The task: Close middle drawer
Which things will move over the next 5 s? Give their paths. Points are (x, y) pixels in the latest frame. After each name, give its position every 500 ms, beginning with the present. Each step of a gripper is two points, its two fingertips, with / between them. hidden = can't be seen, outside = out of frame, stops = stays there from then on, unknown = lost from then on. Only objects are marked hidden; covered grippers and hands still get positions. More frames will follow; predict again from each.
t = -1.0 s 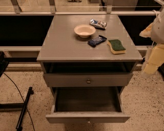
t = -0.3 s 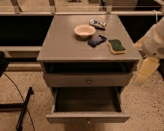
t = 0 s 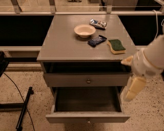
robot gripper: (121, 62)/(126, 100) (122, 68)/(126, 107) (119, 77)/(120, 115) (116, 86)/(114, 121) (115, 89)/(112, 123) (113, 93)/(111, 120) (109, 103)/(109, 117) (110, 113)/(109, 118) (109, 121)/(109, 122) (107, 121)/(107, 122) (105, 121)/(105, 123)

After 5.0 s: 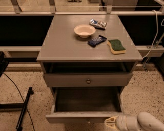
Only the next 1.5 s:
gray wooden drawer with metal knob: (88, 104) (88, 99) (87, 93) (87, 88)
robot gripper: (105, 121)/(105, 123) (101, 118)/(101, 119) (99, 113)/(99, 114) (96, 108)/(96, 109)

